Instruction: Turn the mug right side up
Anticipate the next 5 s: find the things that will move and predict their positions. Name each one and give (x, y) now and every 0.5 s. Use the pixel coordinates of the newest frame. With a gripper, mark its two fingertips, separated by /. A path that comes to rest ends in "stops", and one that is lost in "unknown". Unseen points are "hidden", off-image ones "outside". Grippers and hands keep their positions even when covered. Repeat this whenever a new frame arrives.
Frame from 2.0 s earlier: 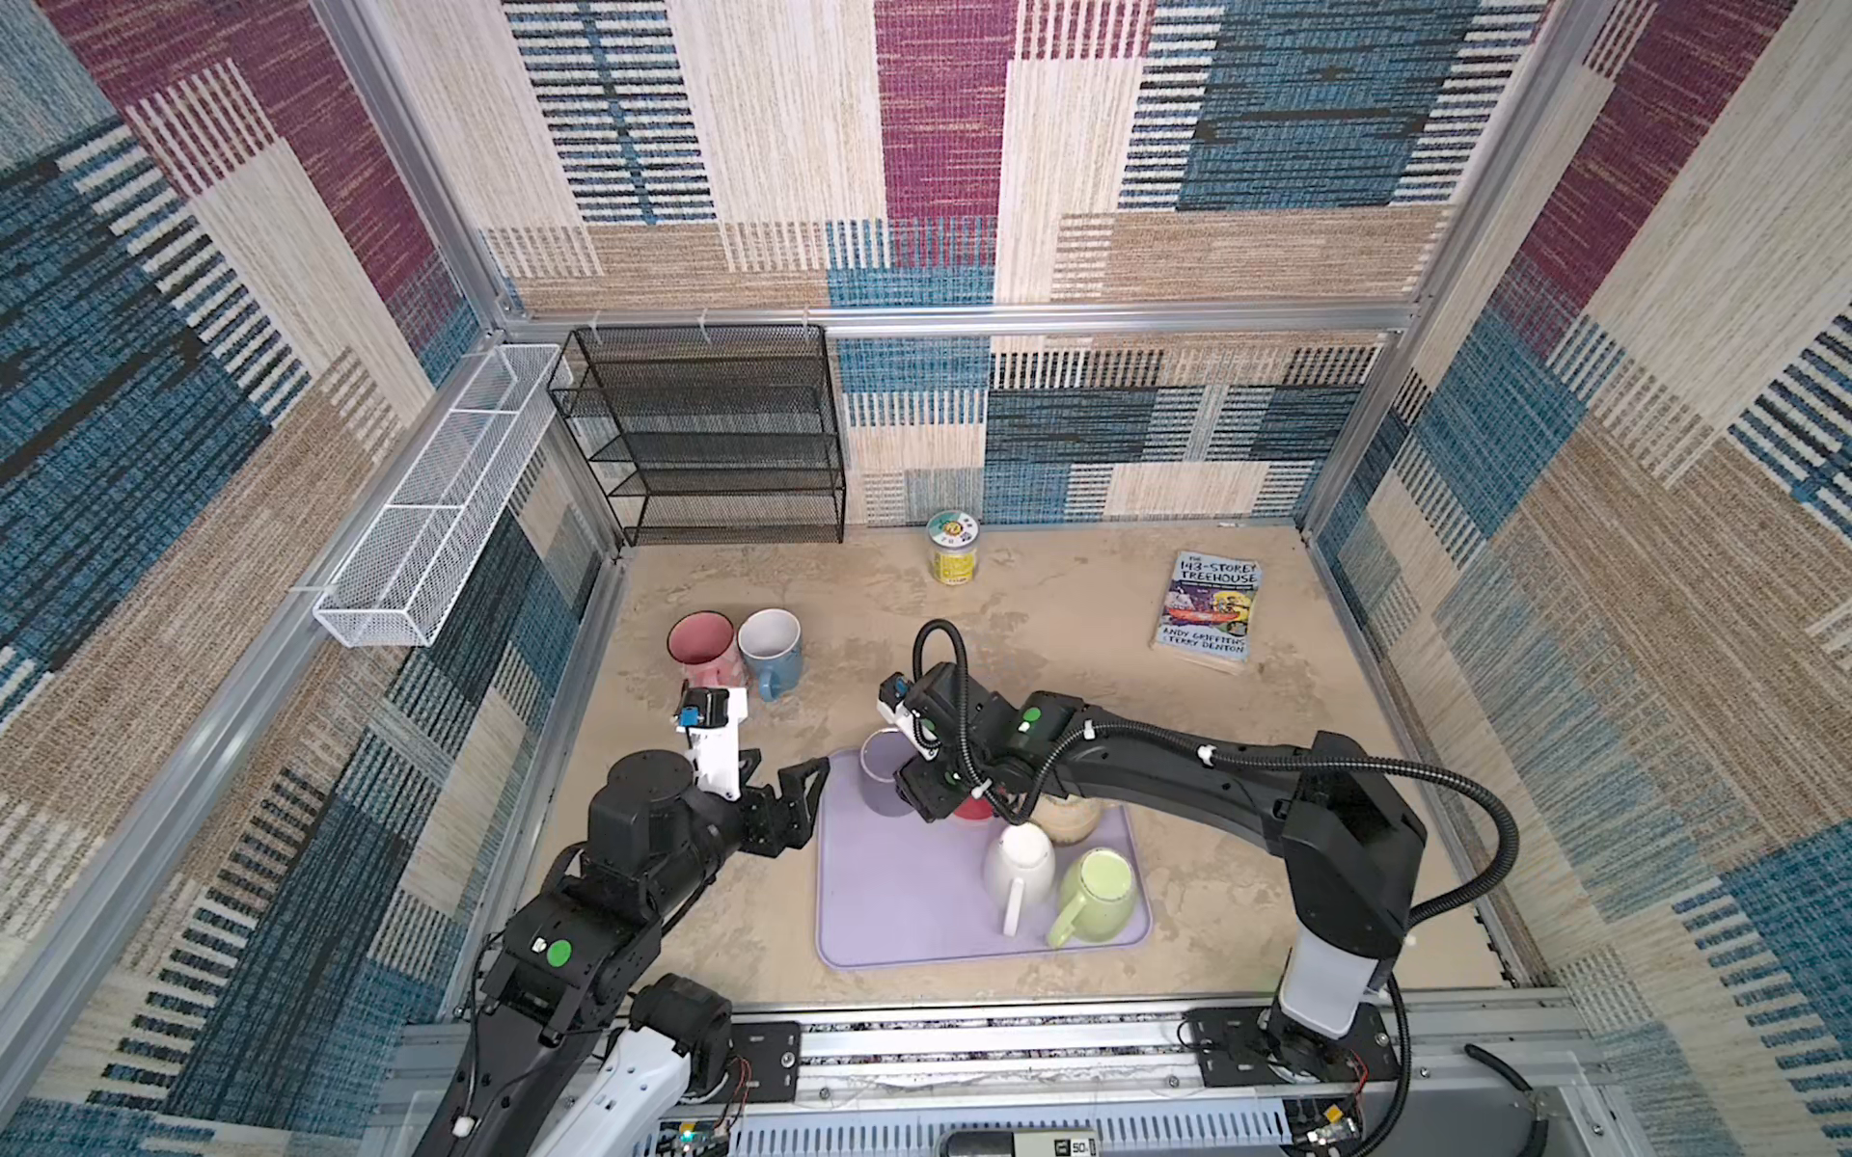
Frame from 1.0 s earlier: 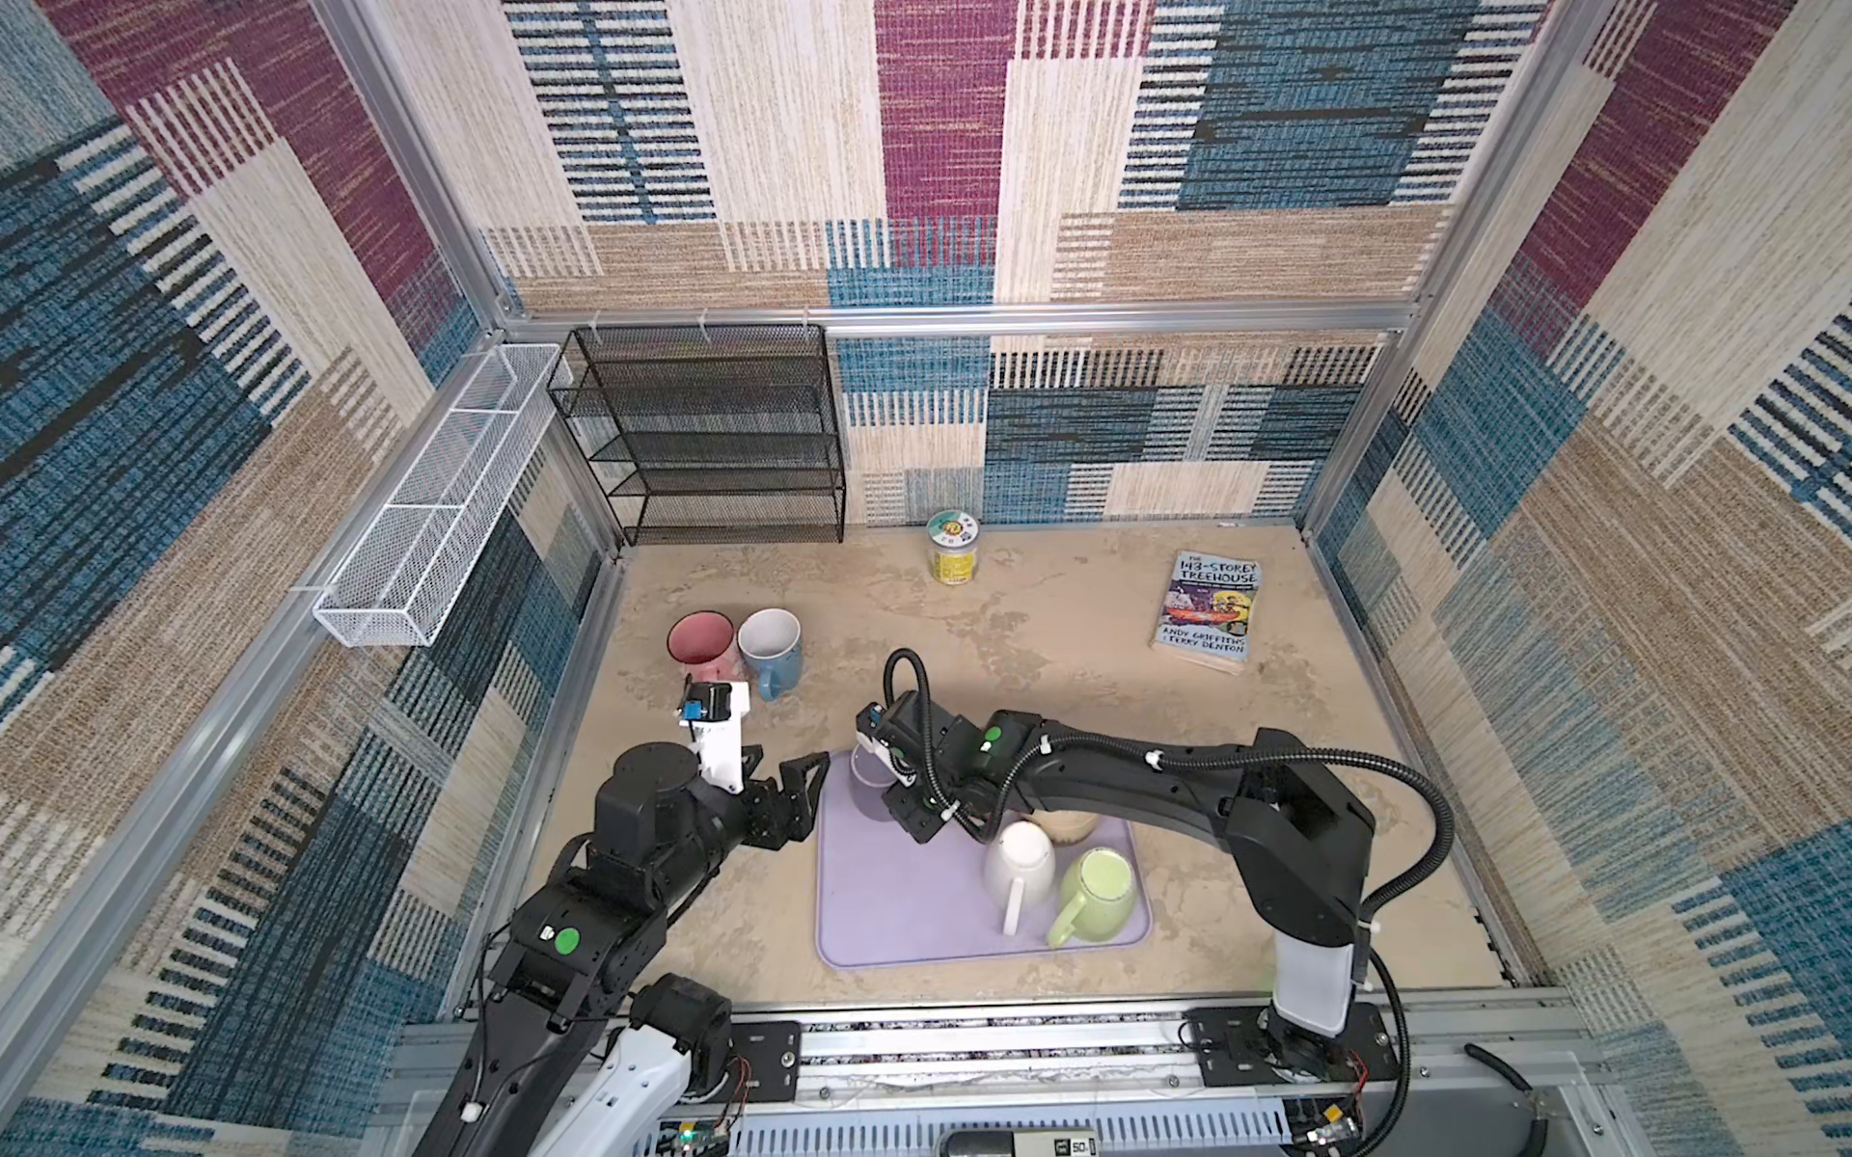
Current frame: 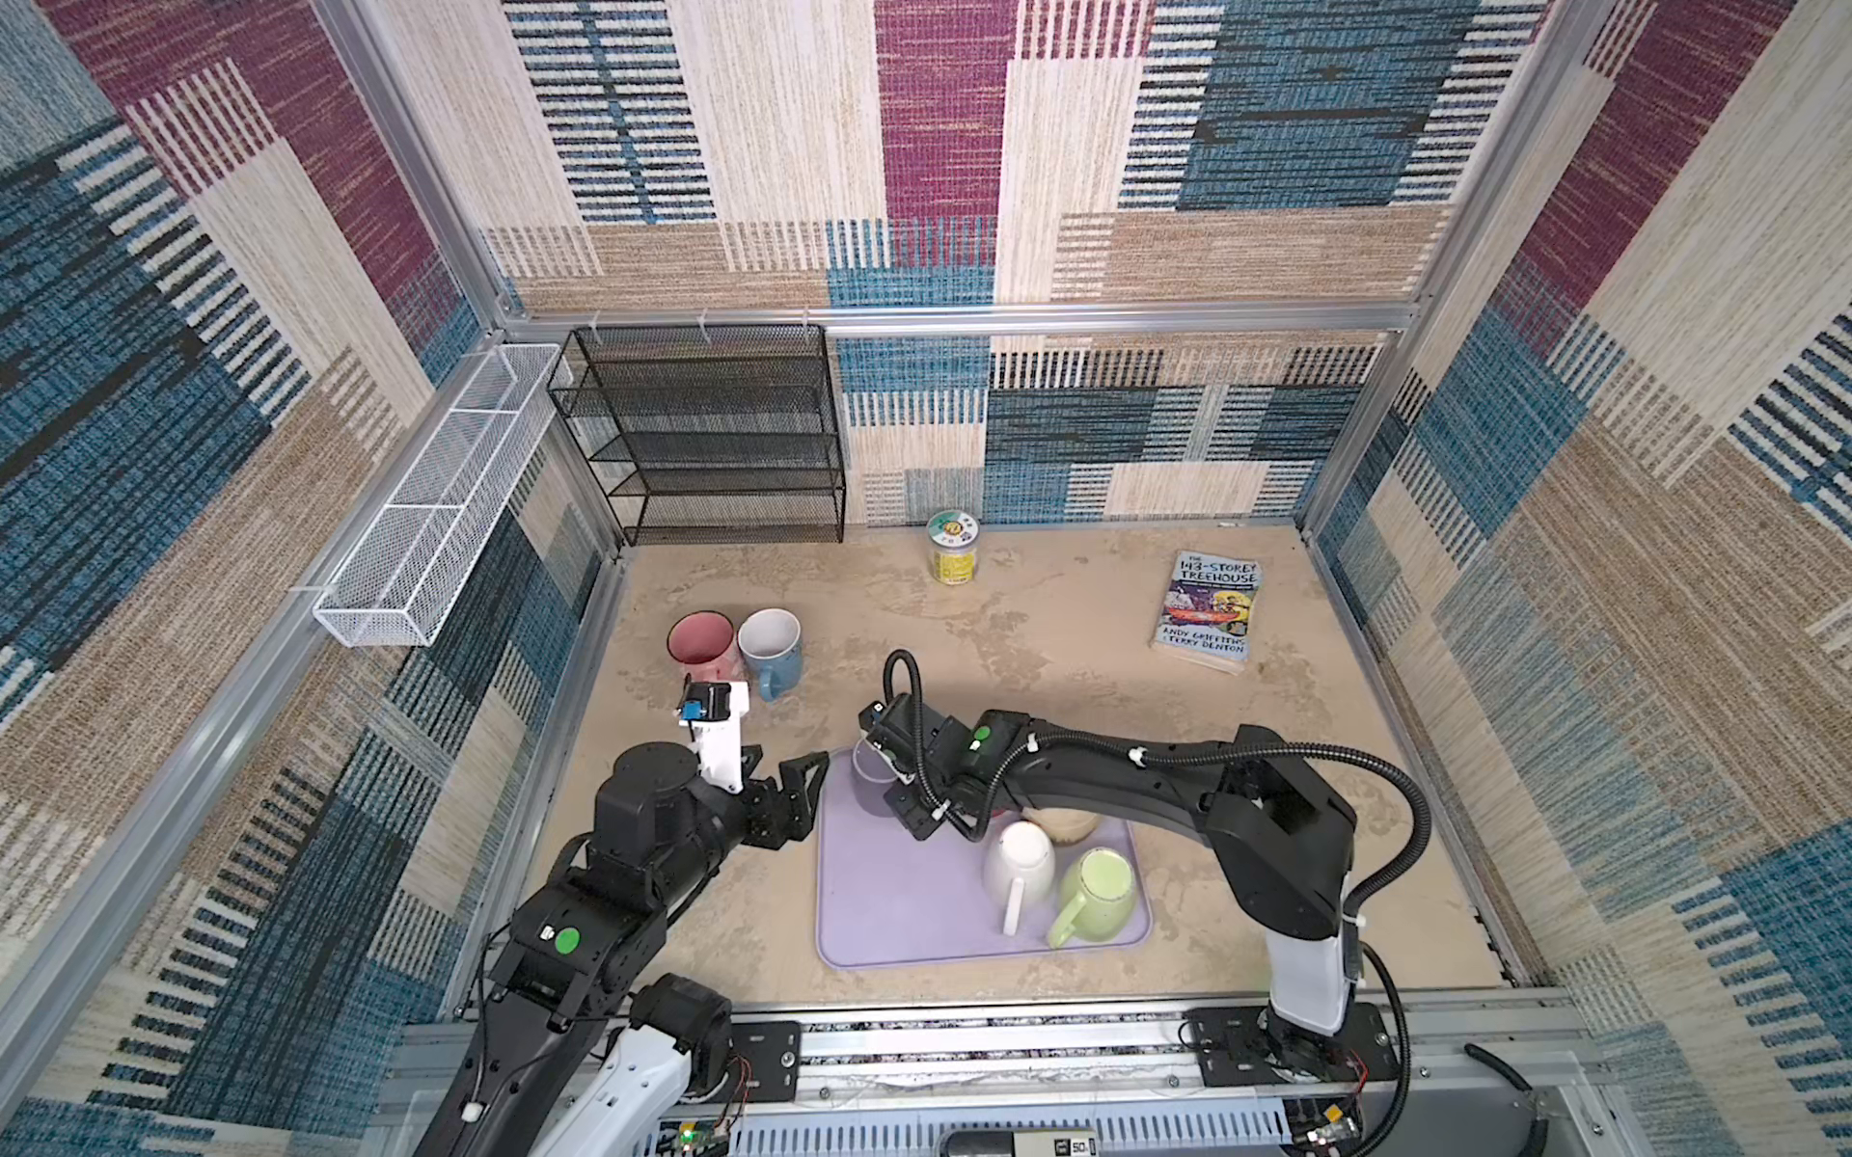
purple mug: (883, 775) (888, 769) (891, 758) (906, 746) (967, 712) (995, 697) (997, 677) (991, 662) (987, 650) stops
robot's left gripper: (762, 751)/(827, 758) (761, 751)/(826, 757) (758, 750)/(824, 756) (766, 743)/(829, 751) (821, 737)/(866, 751) (864, 734)/(895, 757) (897, 732)/(924, 760) (937, 718)/(959, 750) (959, 690)/(975, 714) (971, 683)/(982, 700) (982, 681)/(990, 692)
robot's right gripper: (910, 800)/(918, 793) (916, 800)/(924, 793) (921, 791)/(929, 784) (940, 785)/(947, 776) (992, 759)/(996, 751) (1018, 748)/(1019, 741) (1019, 730)/(1019, 724) (1012, 708)/(1011, 703) (1004, 706)/(1002, 702) (1000, 698)/(998, 693) (997, 693)/(996, 688)

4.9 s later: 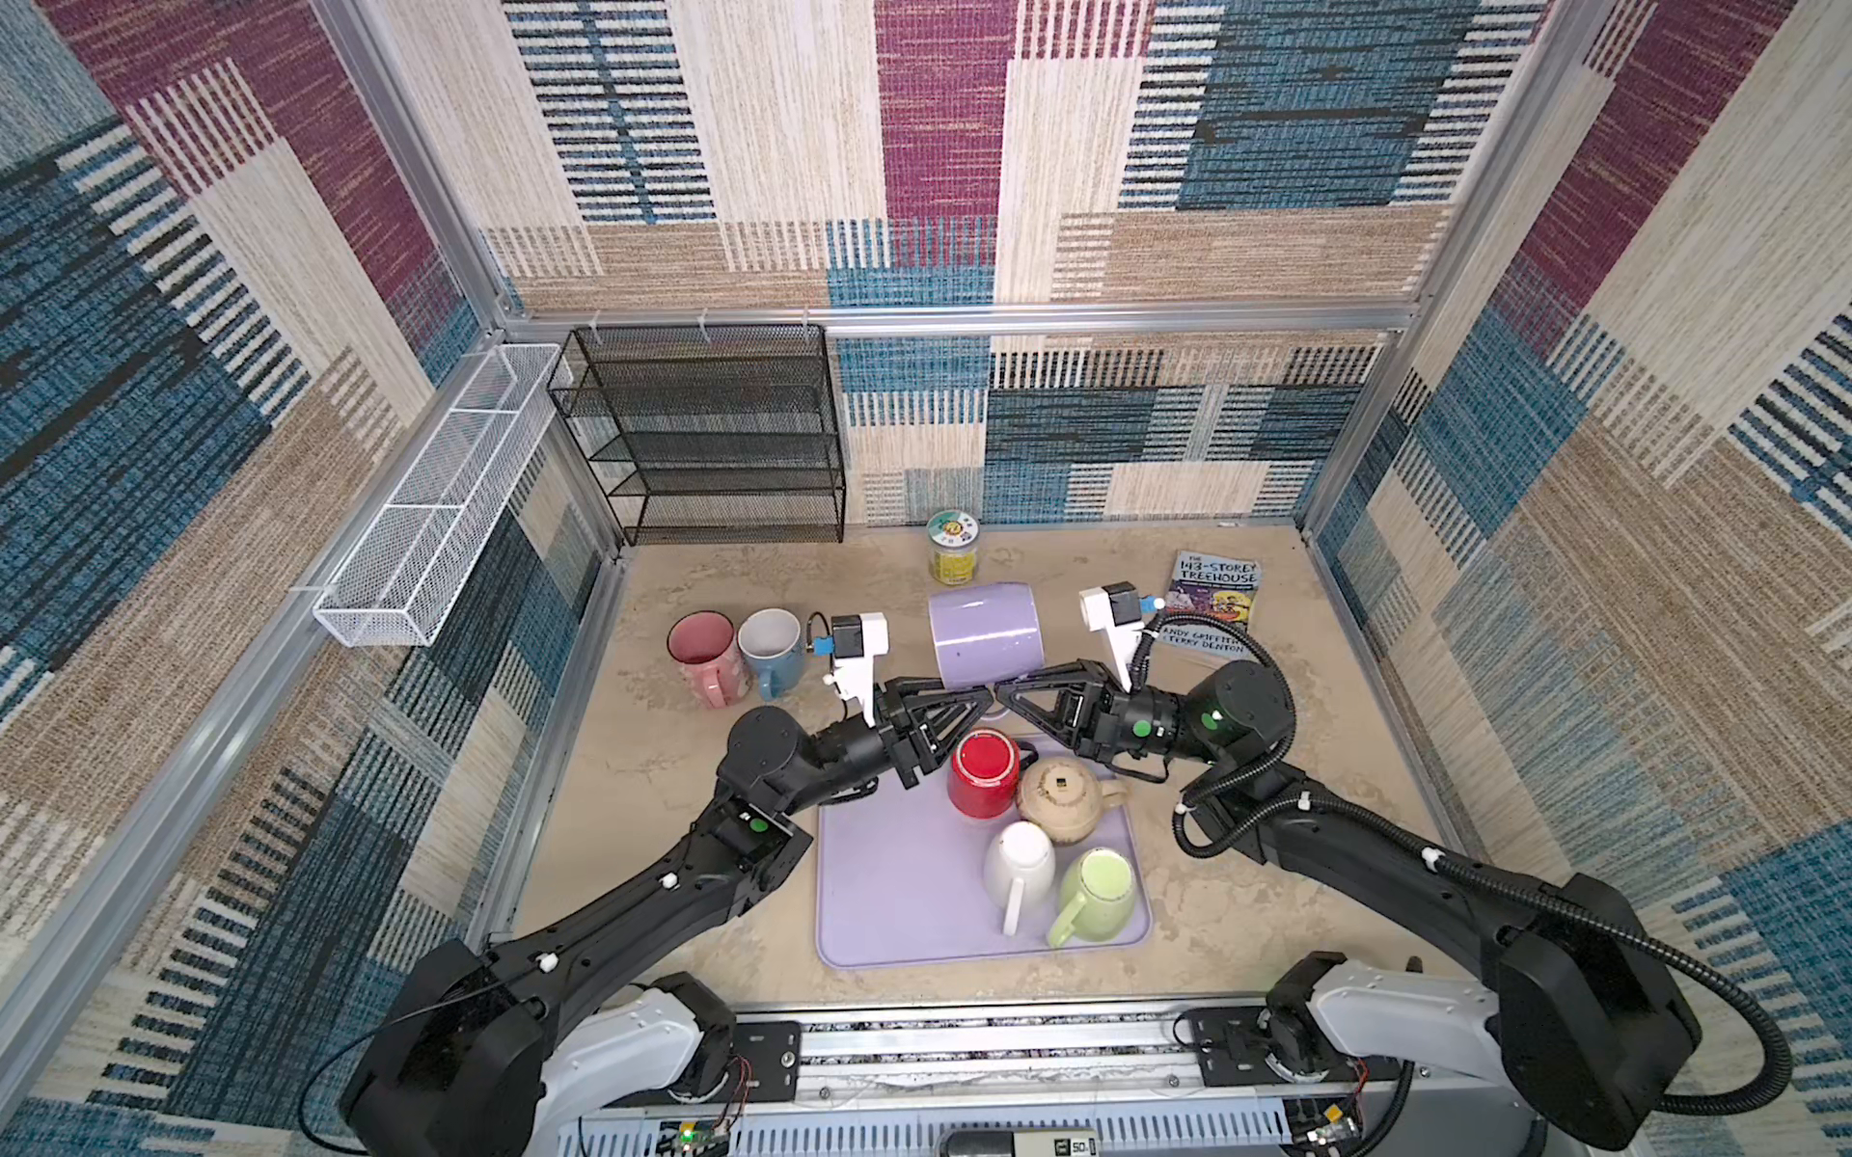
purple mug: (987, 636) (992, 633) (984, 634) (958, 626) (932, 618) (909, 613) hidden hidden hidden hidden hidden
robot's left gripper: (979, 682)/(988, 694) (988, 687)/(989, 689) (984, 691)/(988, 696) (960, 676)/(965, 680) (919, 677)/(928, 679) (887, 665)/(899, 667) (862, 659)/(873, 660) (846, 659)/(857, 660) (833, 670)/(844, 669) stops
robot's right gripper: (998, 694)/(996, 689) (999, 693)/(998, 688) (997, 698)/(996, 692) (1003, 726)/(999, 699) (1005, 735)/(1012, 707) (1001, 754)/(1015, 727) (1001, 767)/(1022, 740) stops

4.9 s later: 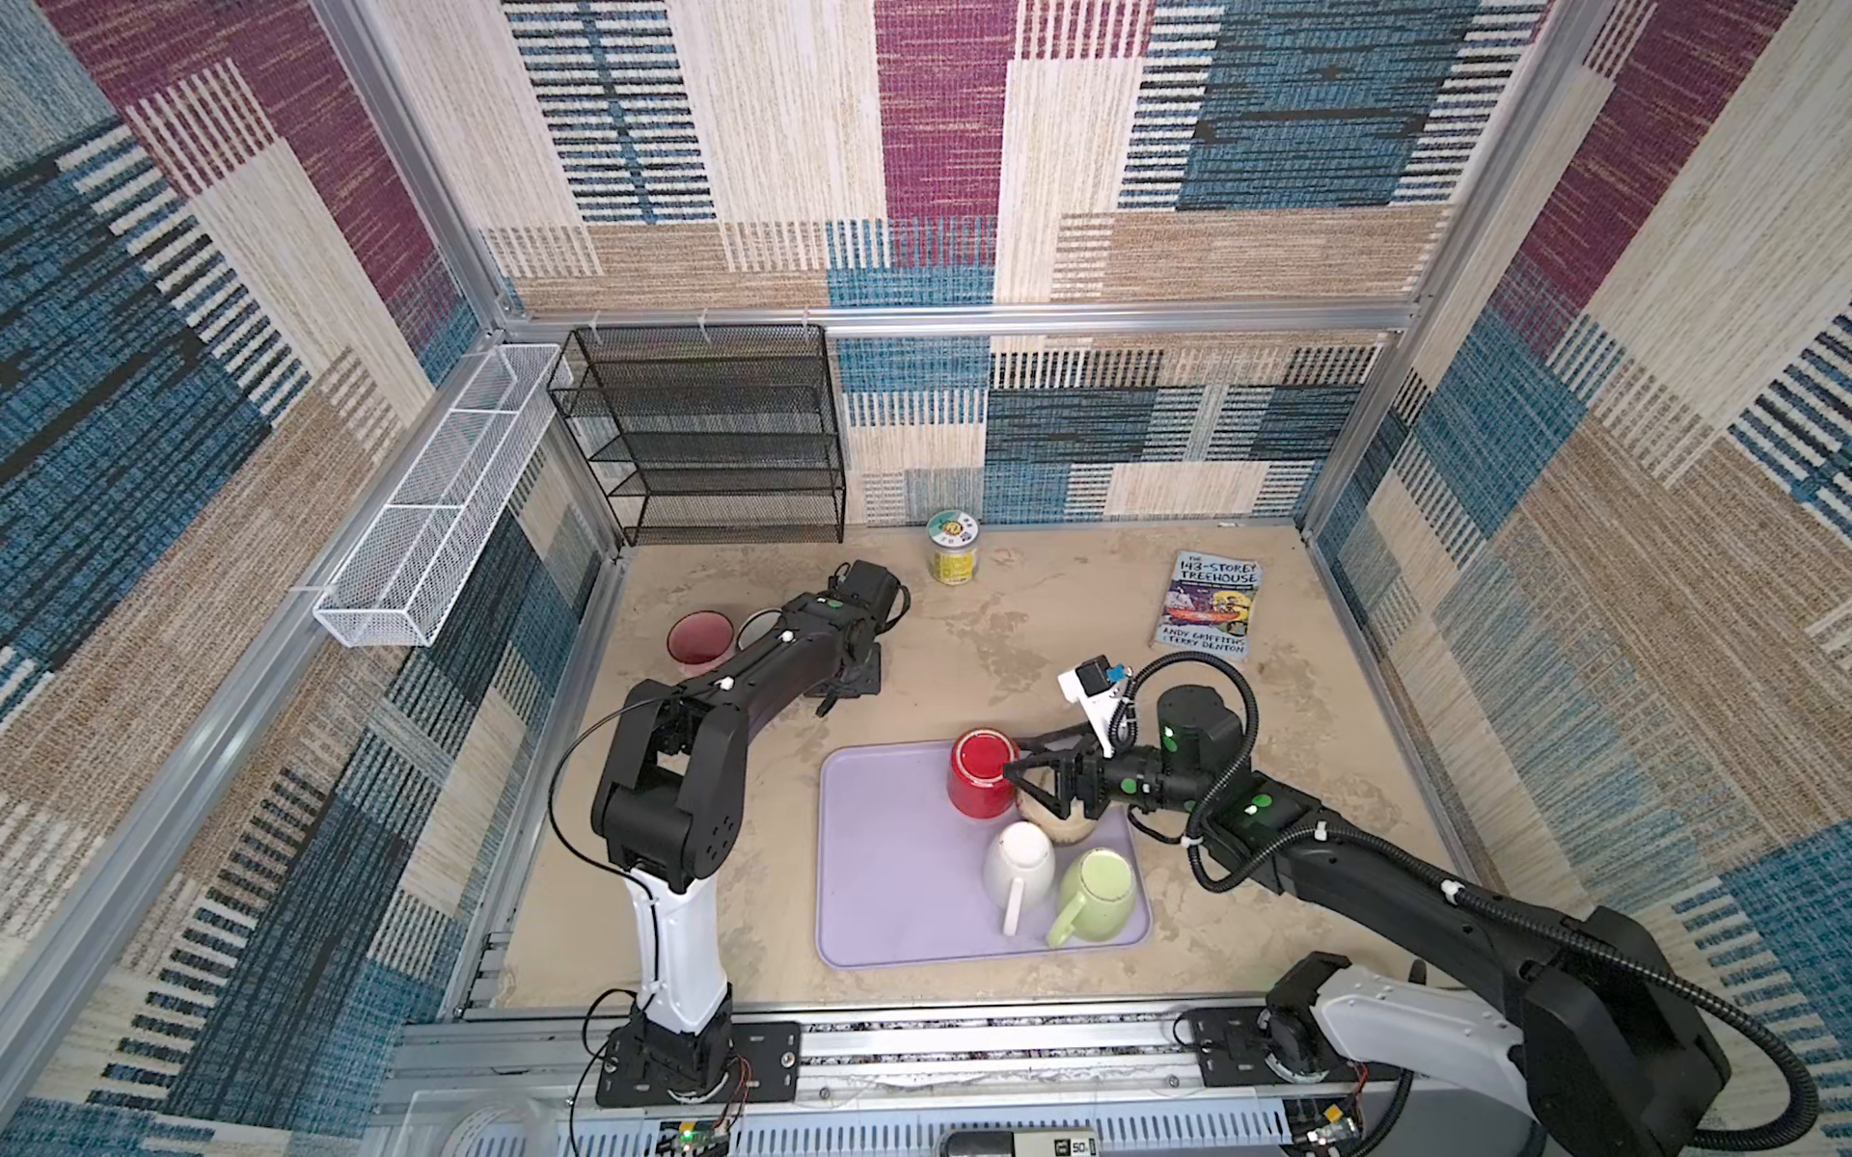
white mug: (1019, 868) (1019, 868) (1019, 868) (1019, 868) (1019, 868) (1019, 868) (1005, 868) (988, 861) (975, 851) (969, 843) (966, 836)
robot's left gripper: (829, 681)/(839, 681) (825, 683)/(843, 683) (807, 670)/(862, 668) (816, 666)/(884, 661) (788, 711)/(858, 708) (777, 731)/(847, 731) stops
robot's right gripper: (1004, 771)/(1030, 746) (1005, 770)/(1031, 746) (1008, 765)/(1037, 739) (1010, 772)/(1047, 750) (995, 834)/(1044, 809) (999, 865)/(1053, 843) (989, 876)/(1040, 854) (967, 873)/(1017, 849) (969, 874)/(1011, 852) (982, 869)/(1001, 859) (988, 863)/(997, 857)

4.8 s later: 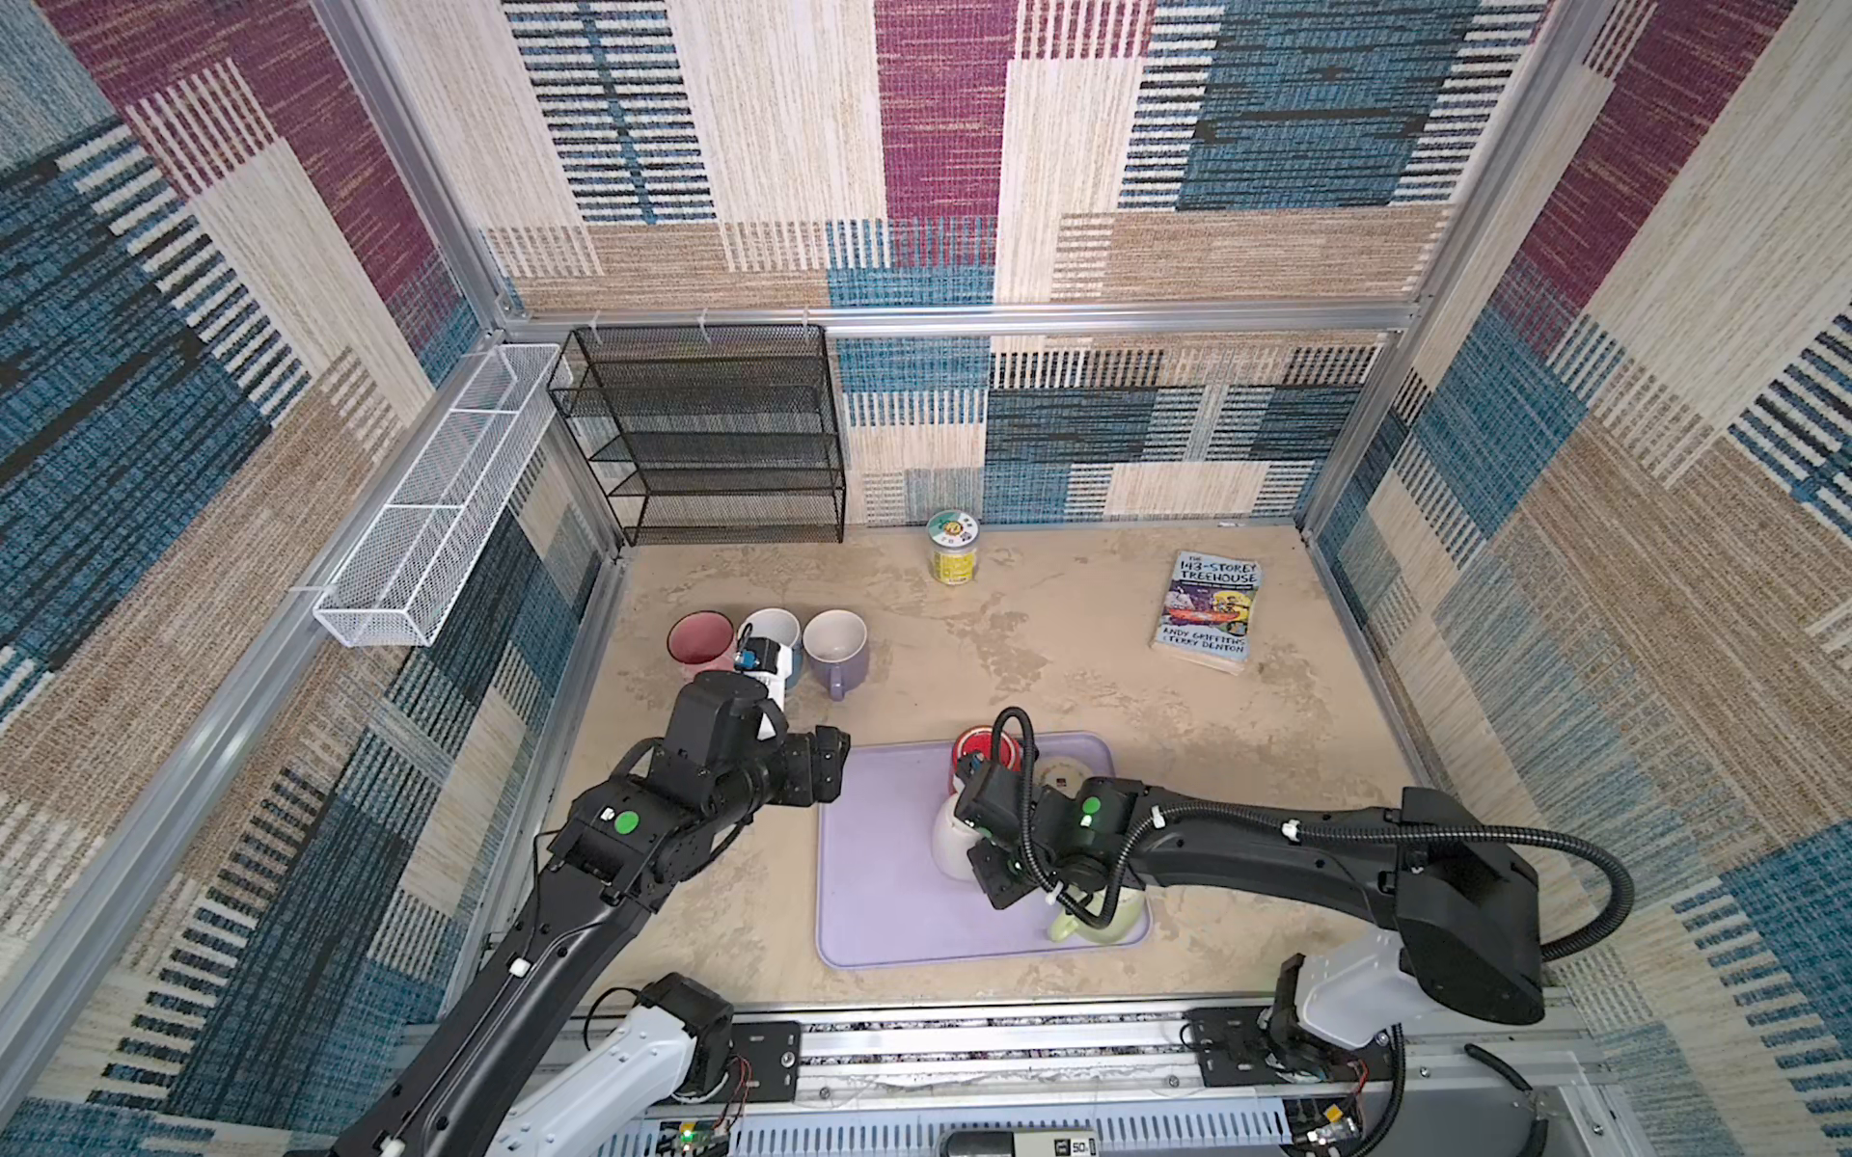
white mug: (967, 839) (965, 832) (959, 820) (949, 802) (960, 775) (1001, 730) (1029, 680) (1035, 648) (1036, 627) (1032, 608) (1028, 599)
robot's left gripper: (779, 738)/(848, 742) (778, 739)/(847, 743) (782, 741)/(850, 745) (784, 749)/(851, 752) (800, 751)/(864, 755) (826, 750)/(881, 753) (853, 746)/(901, 751) (893, 730)/(930, 734) (936, 700)/(959, 702) (979, 655)/(990, 658) (1001, 643)/(1008, 645)
robot's right gripper: (986, 866)/(998, 859) (988, 862)/(997, 856) (984, 852)/(994, 846) (967, 839)/(976, 832) (983, 820)/(991, 812) (1020, 776)/(1027, 771) (1039, 728)/(1044, 726) (1040, 691)/(1044, 690) (1047, 669)/(1048, 668) (1040, 652)/(1039, 651) (1034, 642)/(1033, 641)

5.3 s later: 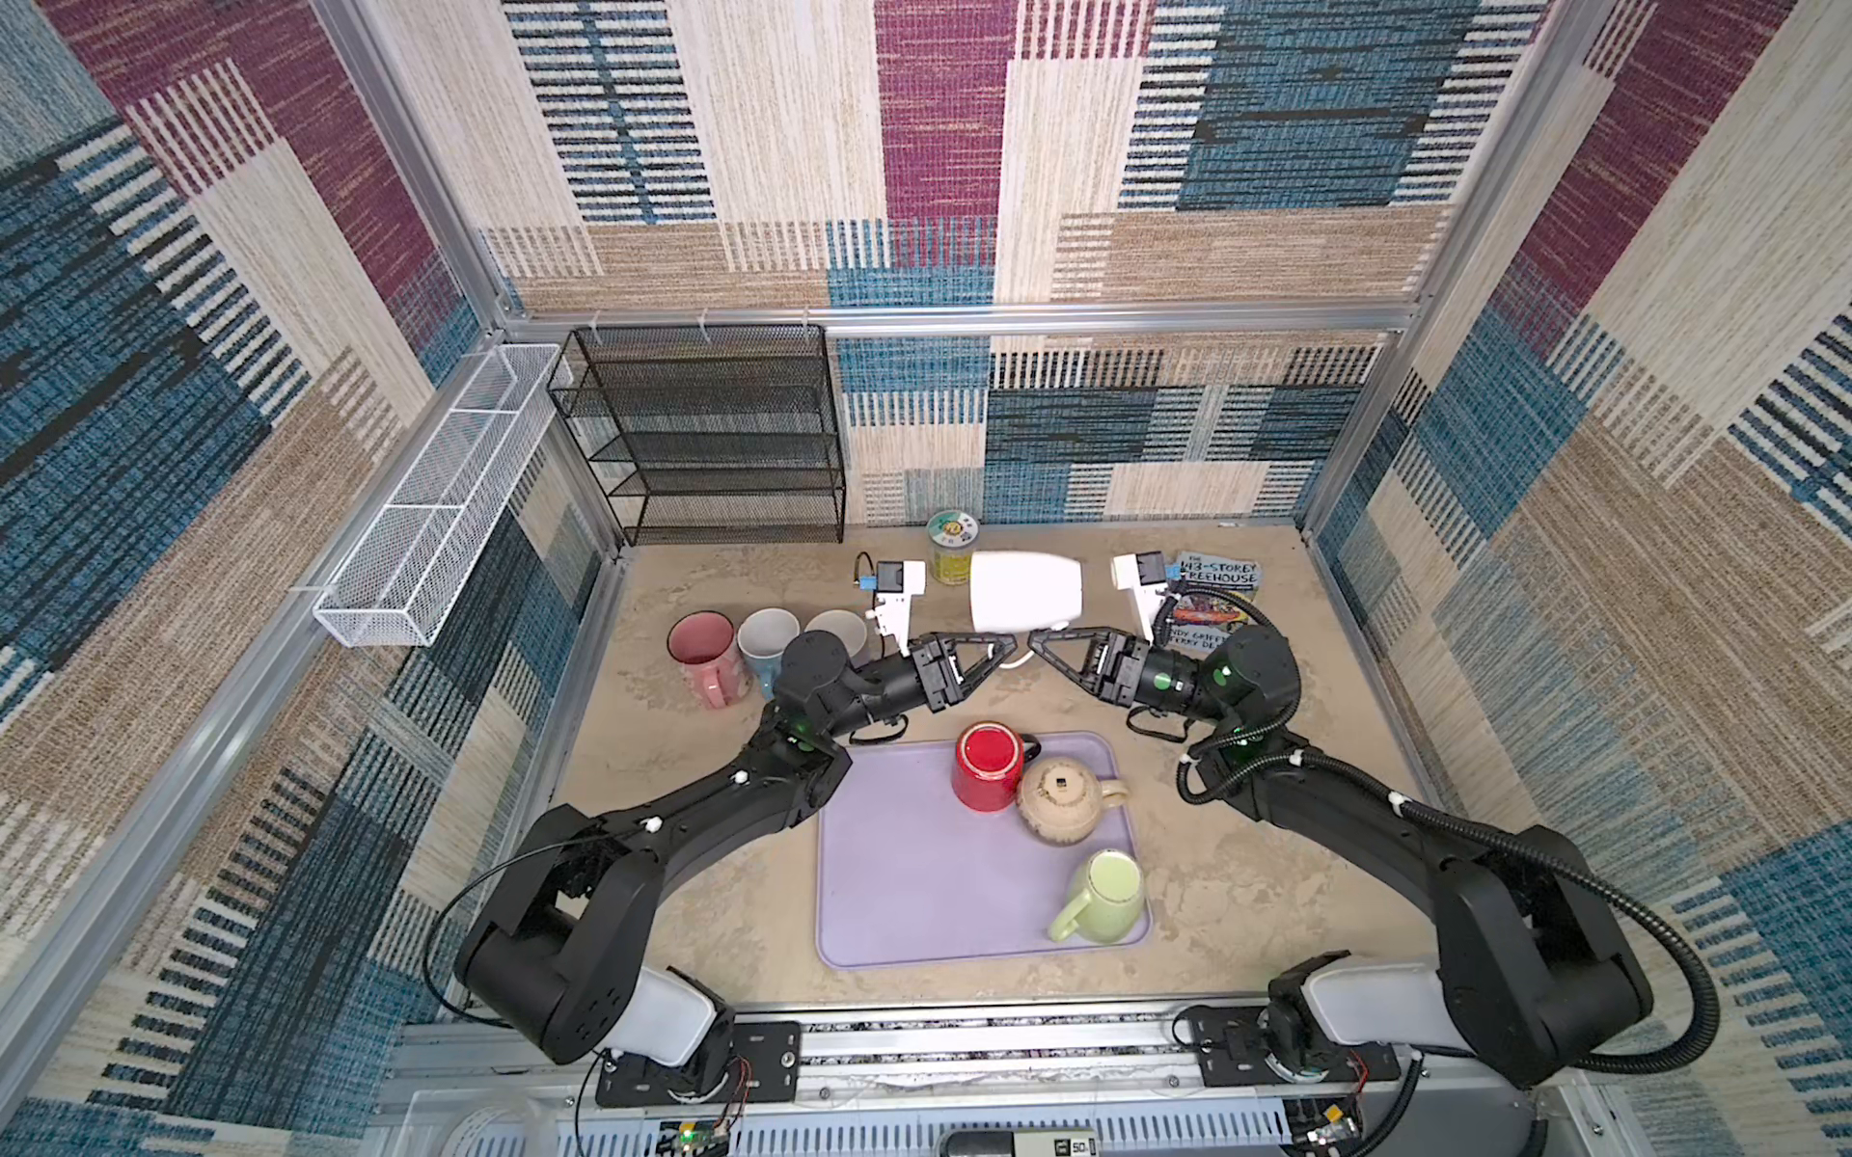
white mug: (1024, 596) (1027, 593) (1027, 598) (1000, 604) (967, 610) (927, 620) (900, 622) hidden hidden hidden hidden
robot's left gripper: (1008, 641)/(1015, 643) (1020, 641)/(1021, 641) (1017, 645)/(1020, 646) (1003, 650)/(1007, 650) (960, 656)/(967, 656) (899, 671)/(910, 670) stops
robot's right gripper: (1031, 641)/(1030, 640) (1029, 639)/(1028, 638) (1028, 643)/(1027, 642) (1033, 665)/(1032, 655) (1038, 685)/(1047, 670) (1042, 706)/(1064, 693) (1051, 725)/(1074, 710) (1053, 736)/(1078, 721) stops

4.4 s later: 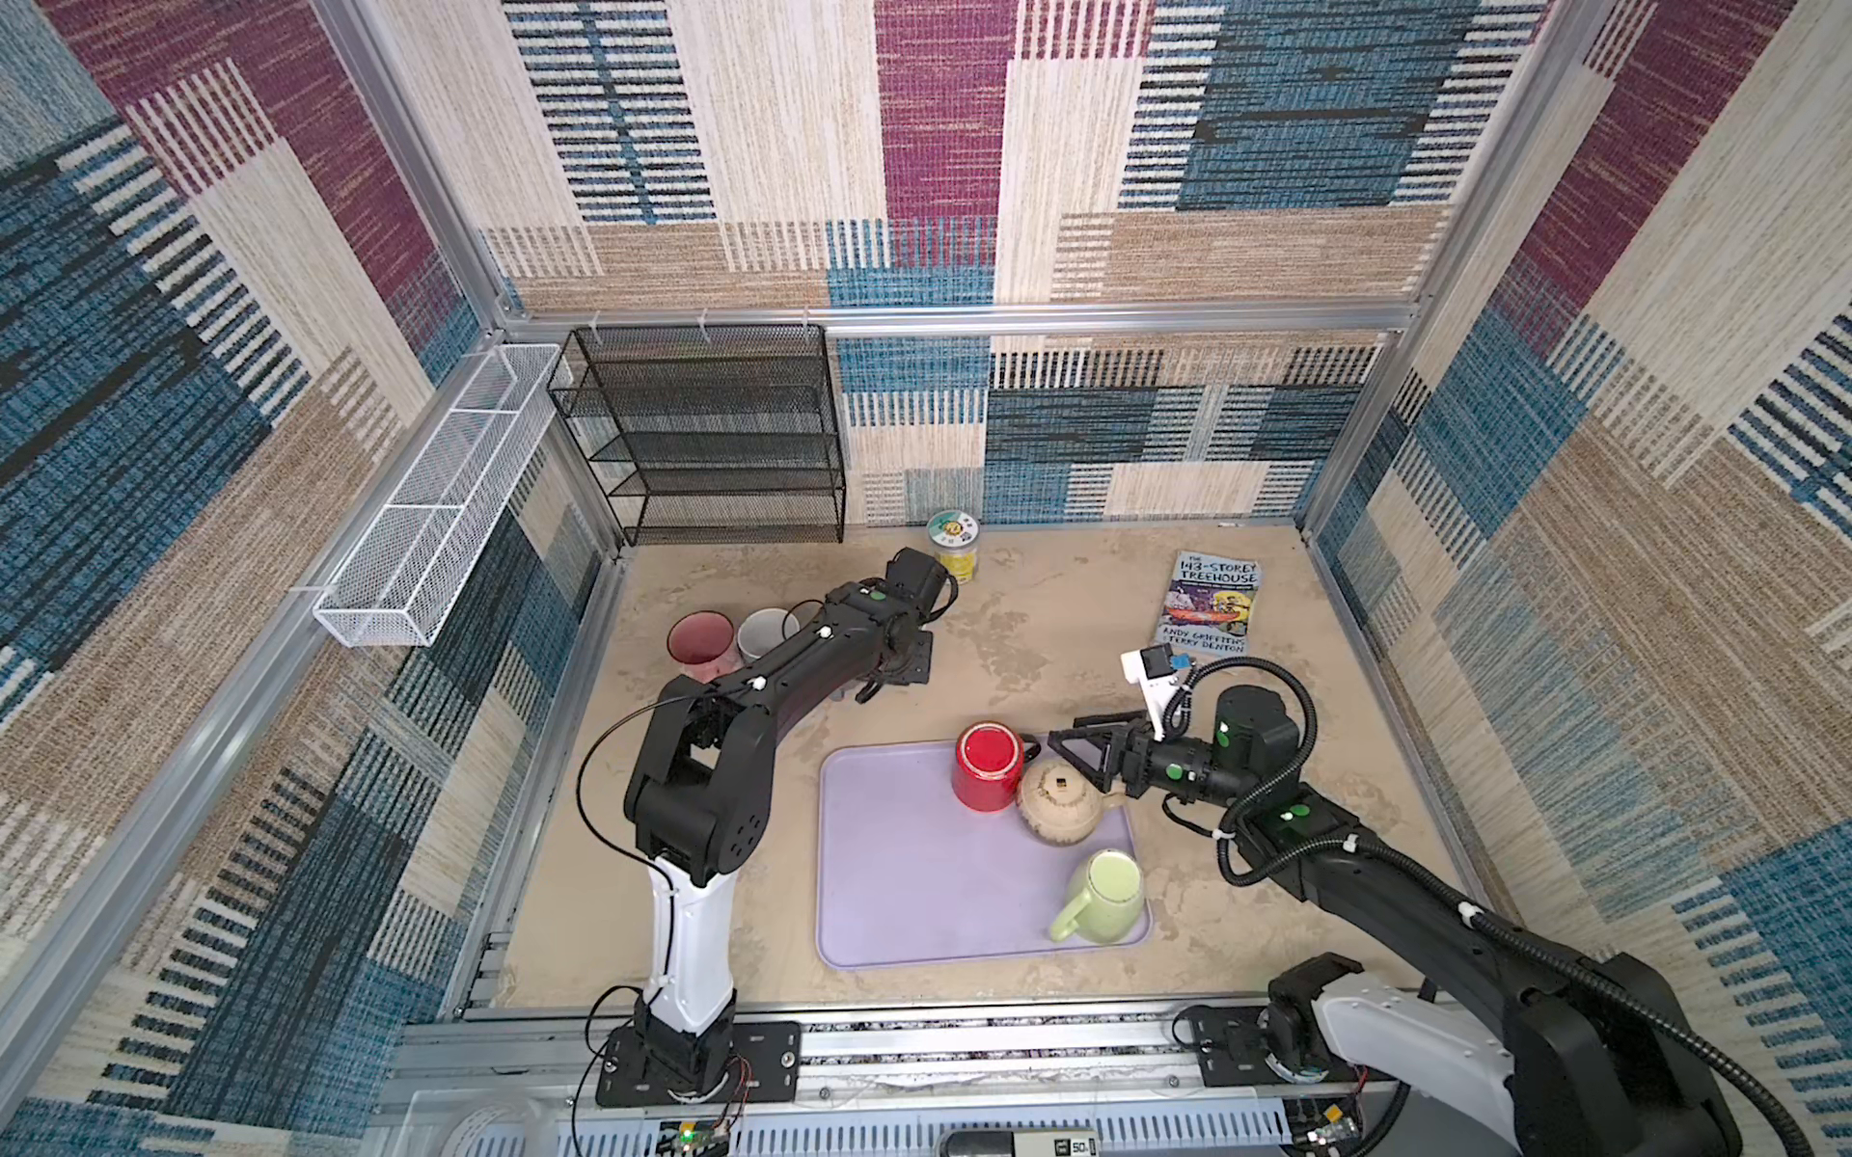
red mug: (987, 767) (987, 767) (987, 767) (987, 767) (987, 767) (987, 767) (987, 767) (985, 767) (952, 778) (926, 781) (923, 781)
robot's left gripper: (887, 666)/(897, 666) (887, 668)/(896, 669) (882, 667)/(903, 669) (876, 652)/(926, 654) (862, 641)/(934, 643) (804, 705)/(886, 708) (778, 754)/(861, 761) (773, 767)/(855, 775) stops
robot's right gripper: (1050, 739)/(1073, 726) (1048, 738)/(1072, 726) (1049, 737)/(1073, 724) (1055, 726)/(1081, 711) (1069, 701)/(1101, 685) (1053, 733)/(1090, 722) (1050, 735)/(1062, 731) (1036, 737)/(1039, 736) (990, 760)/(1015, 749) (959, 783)/(999, 762) (956, 812)/(990, 784)

